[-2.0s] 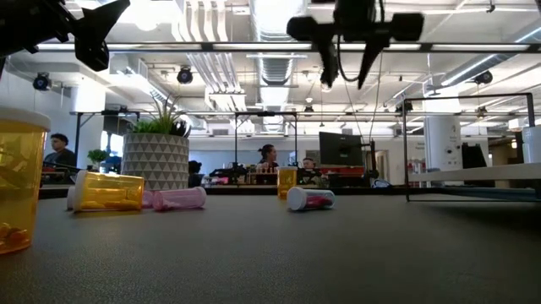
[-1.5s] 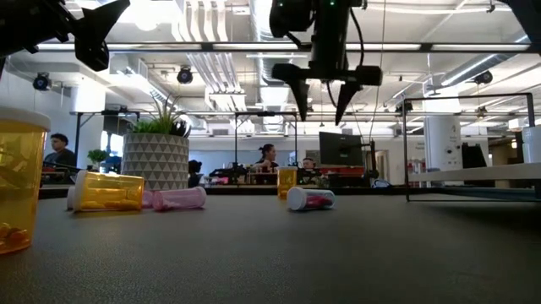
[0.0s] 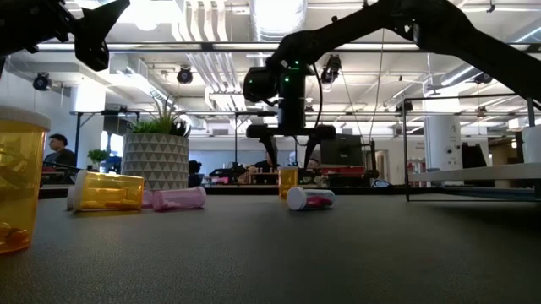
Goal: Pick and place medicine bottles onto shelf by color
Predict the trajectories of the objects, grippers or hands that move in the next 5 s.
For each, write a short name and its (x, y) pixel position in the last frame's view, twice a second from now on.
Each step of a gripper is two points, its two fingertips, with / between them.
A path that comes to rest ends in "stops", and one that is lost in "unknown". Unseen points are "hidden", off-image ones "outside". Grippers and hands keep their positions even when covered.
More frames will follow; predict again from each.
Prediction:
amber pill bottle: (288, 182) (287, 169) (286, 156) (285, 144) (313, 105) (416, 69) hidden hidden hidden hidden hidden
right gripper: (276, 169)/(305, 170) (275, 159)/(303, 160) (274, 149)/(300, 151) (274, 139)/(298, 141) (299, 99)/(328, 100) (387, 61)/(439, 58) outside outside outside outside outside

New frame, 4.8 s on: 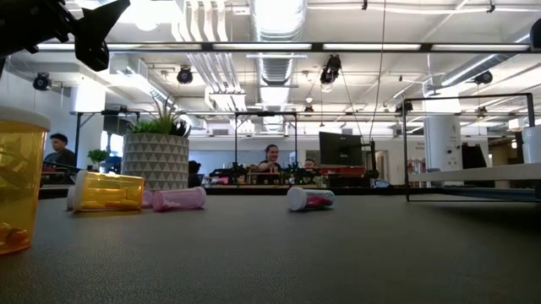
pink pill bottle: (179, 199) (179, 199) (179, 199) (179, 199) (179, 199) (179, 199) (179, 199) (179, 199) (179, 199) (179, 199) (185, 182)
left gripper: (130, 3)/(120, 0) (130, 3)/(120, 0) (130, 3)/(120, 0) (130, 3)/(120, 0) (130, 3)/(120, 0) (130, 3)/(120, 0) (130, 3)/(120, 0) outside (180, 30)/(182, 3) (186, 74)/(183, 70) (190, 104)/(184, 116)

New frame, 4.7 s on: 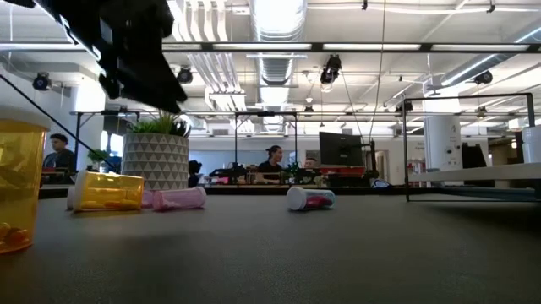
pink pill bottle: (179, 199) (189, 170) (199, 141) (218, 71) hidden hidden hidden hidden hidden hidden hidden
left gripper: (186, 100)/(179, 112) (193, 107)/(187, 118) (200, 114)/(194, 124) (216, 69)/(211, 81) outside outside outside outside outside outside outside

